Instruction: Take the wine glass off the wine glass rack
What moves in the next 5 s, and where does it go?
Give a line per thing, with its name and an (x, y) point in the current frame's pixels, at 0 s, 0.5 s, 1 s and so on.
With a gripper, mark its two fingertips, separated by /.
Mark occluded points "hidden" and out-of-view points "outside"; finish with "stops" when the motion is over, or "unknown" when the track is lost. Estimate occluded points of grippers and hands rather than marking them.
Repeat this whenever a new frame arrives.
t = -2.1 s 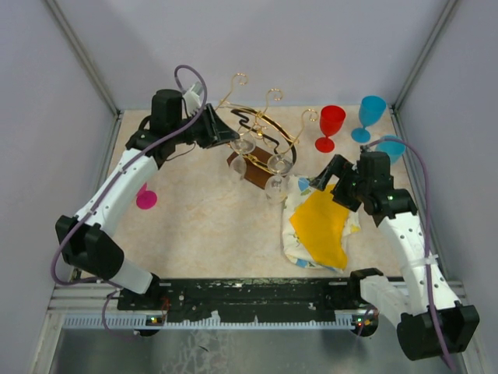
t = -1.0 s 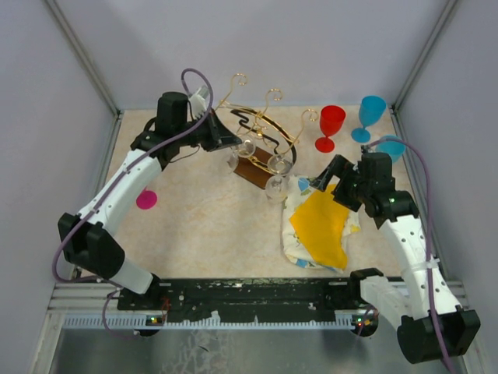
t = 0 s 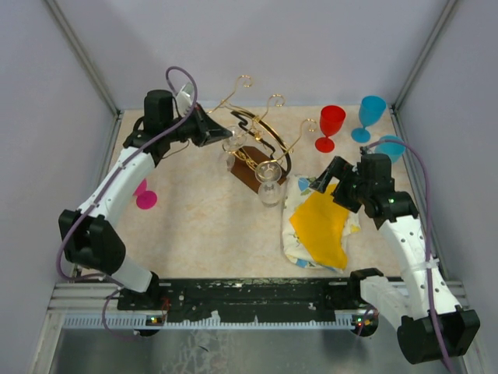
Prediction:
clear champagne flute: (230, 150) (232, 154) (234, 158) (235, 161) (232, 151) (232, 152) (232, 155) (232, 155) (231, 157) (236, 156) (332, 115)
robot's left gripper: (231, 133)/(231, 133) (238, 128)/(238, 128) (236, 139)/(236, 139) (225, 147)/(225, 147) (212, 154)/(212, 154) (205, 163)/(205, 163) (204, 170)/(204, 170) (205, 170)/(205, 170) (203, 186)/(203, 186) (208, 170)/(201, 199) (198, 164)/(192, 201)
robot's right gripper: (312, 184)/(334, 198) (312, 187)/(335, 200) (315, 182)/(338, 196) (317, 184)/(341, 198) (260, 159)/(272, 175) (242, 132)/(246, 156) (229, 132)/(232, 152) (230, 131)/(232, 151) (230, 132)/(231, 150) (233, 129)/(235, 145) (345, 83)/(352, 96)

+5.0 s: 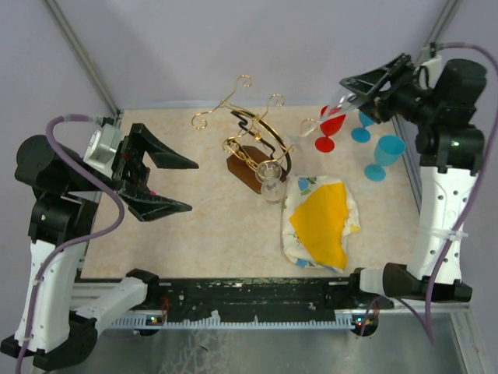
clear champagne flute: (331, 114) (364, 148) (367, 145) hidden hidden hidden hidden (348, 146) stops
robot's left gripper: (198, 164)/(192, 202) (202, 160)/(200, 193) (211, 158)/(209, 185) (214, 153)/(214, 178) (218, 151)/(219, 171) (219, 152)/(221, 171) (219, 153)/(221, 172) (220, 158)/(223, 173) (218, 154)/(224, 167) (217, 152)/(224, 164) (218, 153)/(224, 163)
robot's right gripper: (340, 84)/(347, 97) (373, 123)/(388, 134) (374, 123)/(392, 131) (365, 123)/(381, 130) (352, 125)/(368, 129) (349, 129)/(364, 133) (343, 129)/(366, 135) (352, 116)/(382, 126) (349, 110)/(365, 115) (282, 167)/(292, 173) (276, 167)/(283, 173)

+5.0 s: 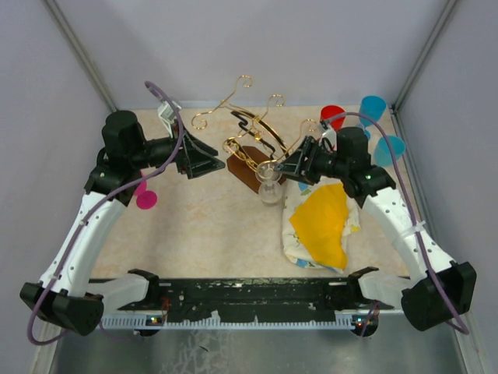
clear wine glass: (269, 184) (270, 184) (268, 182) (272, 177) (281, 171) (278, 173) (256, 170) (240, 153) (210, 143) (200, 148) (195, 149)
robot's left gripper: (218, 153)/(224, 163) (218, 152)/(224, 162) (218, 152)/(224, 162) (218, 152)/(224, 162) (217, 152)/(224, 163) (216, 152)/(223, 162) (198, 130)/(205, 126) (199, 135)/(199, 121) (206, 151)/(206, 135) stops
robot's right gripper: (275, 168)/(283, 173) (274, 171)/(277, 173) (270, 172)/(270, 172) (264, 166)/(264, 167) (283, 157)/(283, 157) (298, 165)/(298, 166) (258, 175)/(259, 175) (234, 181)/(234, 180) (206, 175)/(206, 174) (192, 184)/(193, 183) (193, 185)/(194, 184)

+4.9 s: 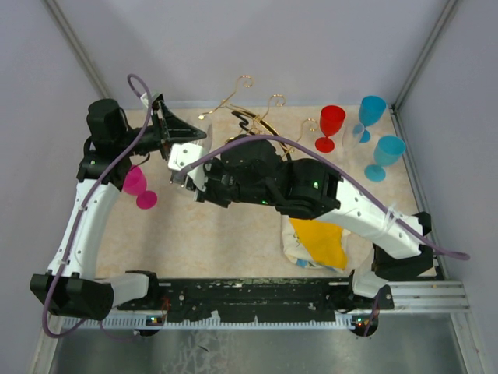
clear wine glass: (195, 150) (195, 146) (189, 137) (179, 167) (179, 187) (175, 190) (171, 187) (176, 190) (177, 192) stops
robot's left gripper: (207, 151)/(206, 134) (207, 148)/(205, 132) (188, 127)/(195, 116) (169, 168)/(185, 163) (174, 179)/(193, 179) (162, 173)/(183, 172) (160, 173)/(181, 171) (165, 179)/(186, 178) (165, 179)/(187, 178) (163, 178)/(187, 176) (155, 173)/(179, 170)
robot's right gripper: (193, 184)/(193, 184) (197, 185)/(197, 185) (222, 190)/(242, 151) (257, 181)/(285, 145) (250, 181)/(277, 147) (250, 175)/(278, 143) (243, 176)/(269, 144) (242, 172)/(268, 141) (242, 172)/(268, 141) (243, 171)/(269, 141) (248, 170)/(276, 141)

